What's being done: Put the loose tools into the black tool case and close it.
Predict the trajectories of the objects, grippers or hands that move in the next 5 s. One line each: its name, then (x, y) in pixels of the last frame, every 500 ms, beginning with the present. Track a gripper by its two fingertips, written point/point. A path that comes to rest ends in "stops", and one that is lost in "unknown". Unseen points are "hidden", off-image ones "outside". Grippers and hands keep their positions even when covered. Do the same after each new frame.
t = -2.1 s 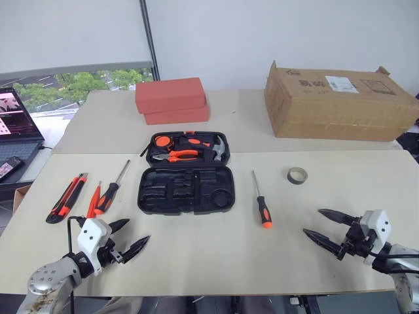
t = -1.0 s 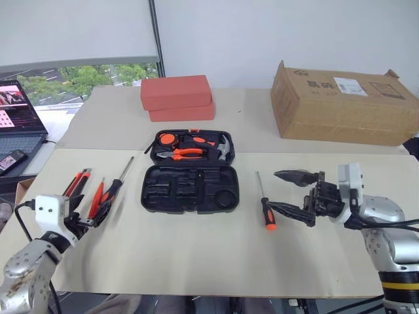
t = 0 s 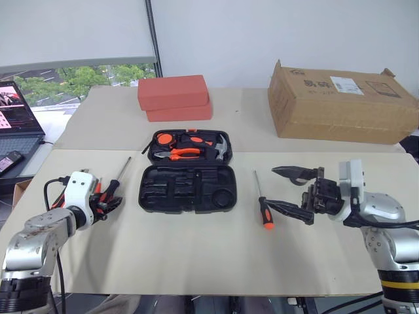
black and orange screwdriver: (113, 186) (116, 177) (151, 160) (182, 161) (189, 169) (181, 170) stops
left gripper: (100, 192)/(122, 198) (107, 185)/(119, 188) (139, 163)/(145, 169) (167, 159)/(168, 167) (174, 165)/(174, 173) (171, 160)/(169, 176) (170, 151)/(169, 172) (178, 134)/(182, 150) (183, 165)/(184, 171) (183, 170)/(183, 174) (180, 167)/(180, 176)
right gripper: (272, 169)/(264, 201) (268, 163)/(261, 195) (272, 164)/(264, 195) (278, 166)/(268, 195) (285, 169)/(272, 197) (285, 169)/(272, 197) (285, 169)/(272, 197) (283, 168)/(271, 197) (283, 169)/(271, 197) (284, 170)/(272, 198) (286, 173)/(270, 196)

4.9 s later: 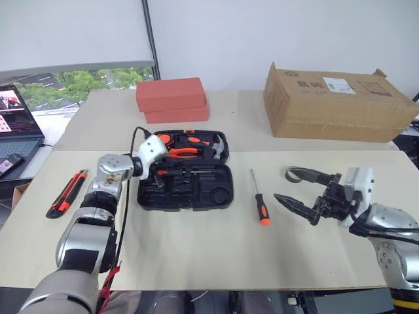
black and orange screwdriver: (261, 200) (261, 200) (264, 200) (251, 157) (208, 167) (197, 175) (196, 177) stops
orange voltage tester pen: hidden (95, 199) (92, 200) (89, 201) stops
orange and black utility knife: (67, 194) (67, 194) (65, 196) (62, 197) (63, 196) (60, 198) stops
left gripper: (183, 166)/(183, 171) (168, 169)/(166, 194) (168, 179)/(160, 212) (150, 175)/(150, 206) (126, 184)/(136, 213) (119, 184)/(132, 211) (117, 183)/(130, 208) (114, 181)/(128, 206) (112, 179)/(126, 203) (112, 178)/(127, 202) (115, 181)/(129, 204)
right gripper: (288, 169)/(274, 194) (278, 189)/(255, 201) (272, 209)/(258, 217) (265, 163)/(256, 172) (222, 165)/(221, 175) (209, 162)/(213, 183) (205, 163)/(208, 184) (199, 169)/(201, 182) (192, 175)/(194, 180) (196, 171)/(198, 174) (205, 162)/(207, 165)

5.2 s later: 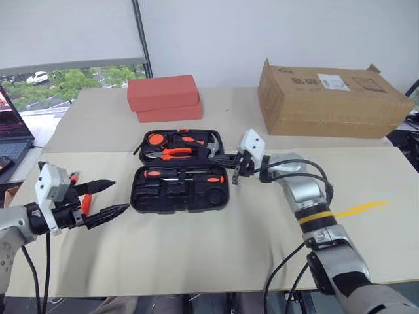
orange voltage tester pen: (86, 202) (88, 201) (92, 200) (116, 191) (146, 181) (164, 177) (163, 180) (165, 183) stops
left gripper: (116, 182)/(130, 205) (82, 189)/(107, 200) (74, 203)/(102, 207) (101, 194)/(120, 199) (133, 180)/(141, 188) (153, 172)/(154, 181) (153, 174)/(153, 183) (154, 168)/(154, 187) (161, 170)/(161, 181) (165, 178)/(164, 183) (164, 179)/(163, 184)
right gripper: (208, 158)/(210, 162) (208, 158)/(204, 176) (218, 159)/(214, 185) (226, 159)/(221, 186) (233, 158)/(227, 185) (238, 157)/(231, 184) stops

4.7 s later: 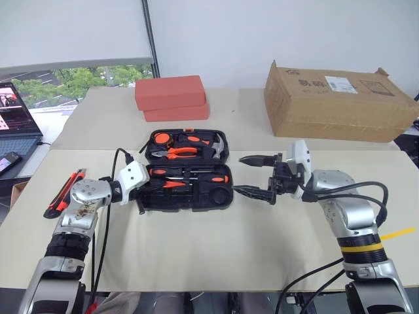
orange and black utility knife: (65, 194) (65, 194) (65, 193) (65, 193) (65, 194) (130, 158) (169, 192) (173, 196) (174, 198) stops
left gripper: (164, 183)/(164, 187) (164, 177)/(163, 181) (111, 181)/(124, 186) (58, 184)/(85, 190) (62, 191)/(76, 195) (130, 151)/(139, 161) (164, 188)/(163, 198) (167, 184)/(165, 203) (185, 160)/(187, 180) (191, 186)/(192, 190) (194, 190)/(194, 195)
right gripper: (238, 160)/(231, 187) (238, 160)/(230, 187) (232, 157)/(226, 185) (227, 154)/(221, 183) (228, 154)/(222, 183) (233, 157)/(227, 185) (239, 161)/(232, 189) (240, 160)/(232, 188) (239, 161)/(232, 189) (239, 160)/(231, 188) (240, 163)/(232, 190)

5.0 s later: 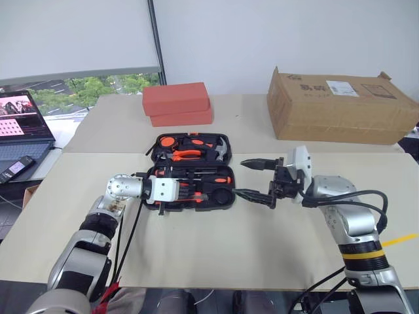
black and orange screwdriver: (182, 173) (184, 171) (180, 172) (180, 172) (179, 172) (181, 171) (181, 171) (181, 171) (177, 172) (173, 173) (173, 173)
black and orange screwdriver: (204, 180) (206, 178) (202, 179) (202, 179) (202, 178) (204, 178) (204, 178) (204, 178) (199, 178) (195, 179) (195, 179)
orange voltage tester pen: (171, 184) (173, 183) (168, 184) (168, 185) (168, 185) (170, 184) (170, 184) (170, 184) (165, 185) stops
orange and black utility knife: (177, 197) (179, 196) (176, 198) (176, 198) (175, 199) (177, 198) (177, 198) (177, 198) (173, 199) stops
roll of tape: hidden hidden (297, 174) (288, 171) (255, 166) (227, 191) (224, 193) (222, 195) (218, 195) stops
black tool case: (189, 172) (191, 170) (187, 171) (186, 171) (186, 171) (188, 171) (188, 171) (188, 171) (183, 171) stops
left gripper: (194, 190)/(194, 195) (196, 181)/(196, 188) (181, 153)/(177, 183) (179, 157)/(174, 188) (169, 162)/(167, 193) (157, 161)/(165, 188) (149, 152)/(158, 175) (136, 142)/(152, 156) (128, 144)/(145, 149) (125, 147)/(142, 149) (126, 149)/(142, 149)
right gripper: (240, 163)/(232, 190) (263, 155)/(251, 177) (296, 166)/(281, 182) (284, 169)/(279, 175) (254, 167)/(249, 173) (227, 188)/(222, 194) (232, 166)/(219, 175) (236, 148)/(218, 154) (227, 146)/(218, 150) (221, 147)/(216, 150) (218, 147)/(214, 149)

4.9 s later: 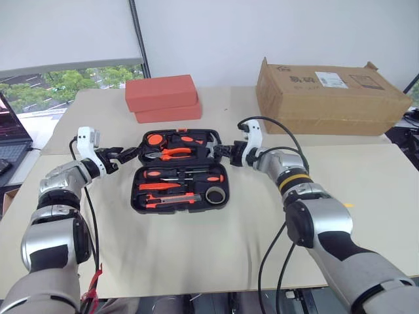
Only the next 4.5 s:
black and orange screwdriver: (173, 173) (175, 173) (174, 173) (178, 173) (185, 174) (190, 175) (196, 179) (201, 192) stops
black and orange screwdriver: (195, 179) (197, 179) (196, 179) (201, 179) (208, 180) (213, 181) (219, 183) (226, 198) stops
orange voltage tester pen: (162, 186) (164, 186) (163, 186) (167, 187) (175, 188) (179, 188) (187, 193) (191, 207) stops
orange and black utility knife: (170, 200) (172, 200) (171, 200) (175, 200) (183, 202) (189, 203) (197, 207) (201, 223) stops
roll of tape: (215, 196) (217, 195) (216, 195) (221, 196) (229, 196) (234, 197) (243, 199) (249, 218) stops
black tool case: (180, 171) (182, 171) (181, 171) (186, 171) (193, 173) (198, 173) (205, 175) (210, 190) stops
left gripper: (124, 148)/(142, 149) (134, 150)/(143, 149) (139, 152)/(144, 155) (142, 153)/(147, 156) (147, 154)/(151, 157) (152, 155)/(156, 158) (153, 159)/(158, 161) (154, 162)/(160, 163) (157, 163)/(164, 164) (161, 163)/(168, 166)
right gripper: (217, 147)/(213, 150) (223, 145)/(219, 148) (226, 147)/(222, 150) (238, 146)/(234, 148) (238, 151)/(234, 154) (232, 148)/(228, 151) (243, 149)/(238, 152) (253, 163)/(248, 166) stops

